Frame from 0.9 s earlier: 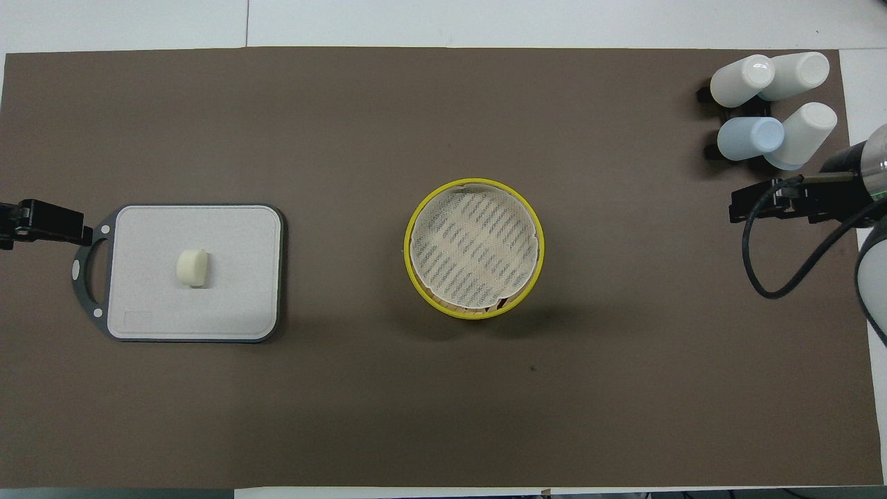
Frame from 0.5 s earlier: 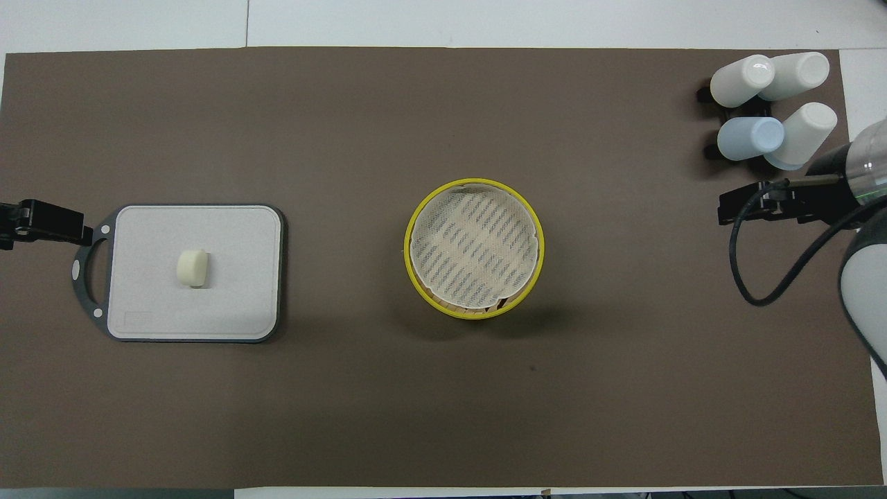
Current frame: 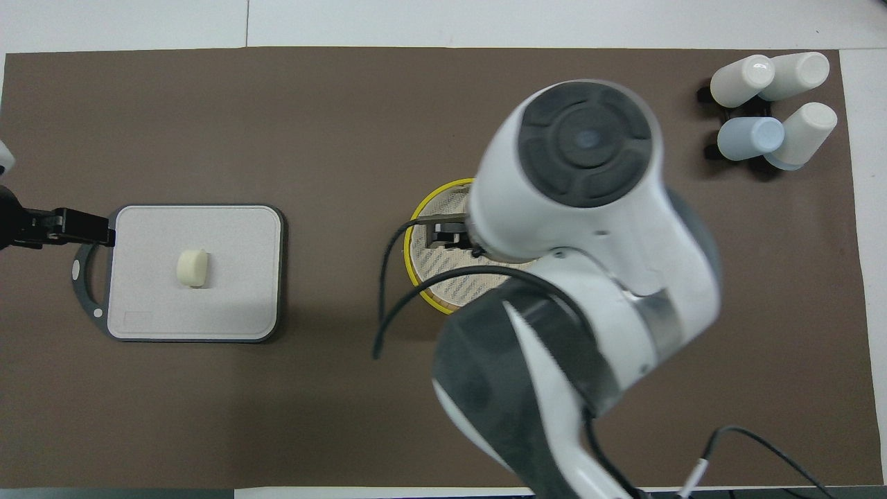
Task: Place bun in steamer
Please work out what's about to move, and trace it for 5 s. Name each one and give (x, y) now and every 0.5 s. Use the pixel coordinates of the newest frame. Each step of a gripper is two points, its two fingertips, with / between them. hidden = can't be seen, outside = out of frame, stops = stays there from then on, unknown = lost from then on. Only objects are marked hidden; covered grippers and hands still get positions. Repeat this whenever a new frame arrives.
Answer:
small white bun: (193, 268) (193, 268) (193, 268) (193, 265) (230, 228) (345, 202) hidden hidden (455, 247) hidden hidden
yellow-rimmed woven steamer lid: (474, 248) (474, 248) (474, 248) (492, 242) (638, 193) (741, 180) (741, 190) (738, 193) (722, 185) (583, 212) (496, 236)
robot's left gripper: (102, 236)/(32, 239) (195, 282)/(144, 277) (211, 273)/(162, 268) (202, 272)/(184, 269) (208, 233)/(198, 234) (382, 202)/(371, 205) (457, 248)/(445, 250) (467, 246)/(435, 254) (372, 213)/(316, 235) (142, 221)/(77, 237) (83, 244)/(11, 250)
robot's right gripper: (538, 239)/(467, 241) (432, 246)/(374, 248) (428, 261)/(391, 263) (417, 259)/(411, 259) (569, 206)/(563, 208) (689, 210)/(684, 212) (686, 220)/(680, 222) (683, 221)/(678, 224) (675, 216)/(670, 219) (461, 239)/(455, 240) (425, 246)/(420, 246)

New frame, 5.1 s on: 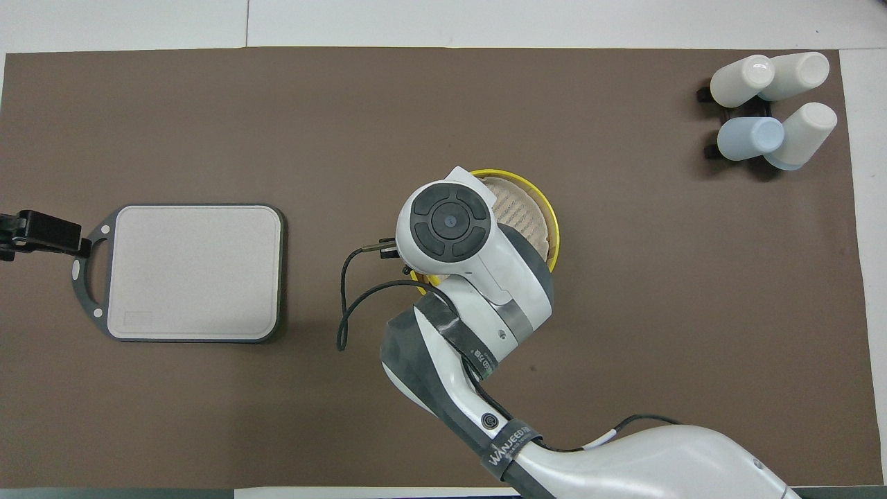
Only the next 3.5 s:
robot's left gripper: (81, 248)/(10, 252) (71, 251)/outside (70, 250)/outside (69, 241)/outside stops
robot's right gripper: (424, 249)/(418, 249) (409, 258)/(404, 258) (409, 258)/(400, 259) (445, 238)/(397, 240) (643, 213)/(574, 212) (759, 211)/(687, 212) (772, 221)/(698, 221) (787, 235)/(712, 234)

